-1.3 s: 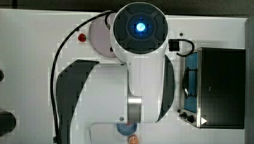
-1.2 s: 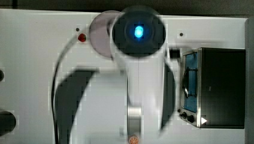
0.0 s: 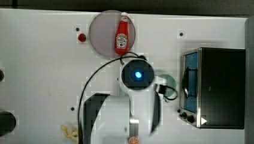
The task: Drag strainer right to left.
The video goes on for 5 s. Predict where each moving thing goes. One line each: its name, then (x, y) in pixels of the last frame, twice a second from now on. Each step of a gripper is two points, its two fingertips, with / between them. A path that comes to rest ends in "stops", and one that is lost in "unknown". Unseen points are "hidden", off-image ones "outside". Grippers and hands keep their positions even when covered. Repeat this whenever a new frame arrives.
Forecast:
green oval strainer: (136, 88) (136, 88) (136, 88) (134, 88) (123, 87) (105, 87) (92, 89) (80, 91) (71, 91) (63, 91) (59, 92)
gripper: (139, 98)/(128, 79) (131, 98)/(127, 81) (130, 92)/(128, 75) (124, 100)/(123, 84) (109, 96)/(108, 79) (91, 95)/(91, 79) (79, 98)/(79, 82) (68, 99)/(67, 83) (62, 100)/(63, 85) (48, 97)/(49, 81) (40, 100)/(41, 84)

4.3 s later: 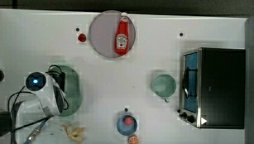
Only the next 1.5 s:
green oval strainer: (65, 91) (61, 91) (56, 92) (51, 93)
gripper: (53, 98)/(54, 82) (40, 99)/(41, 83) (48, 103)/(47, 87) (58, 78)/(47, 59)

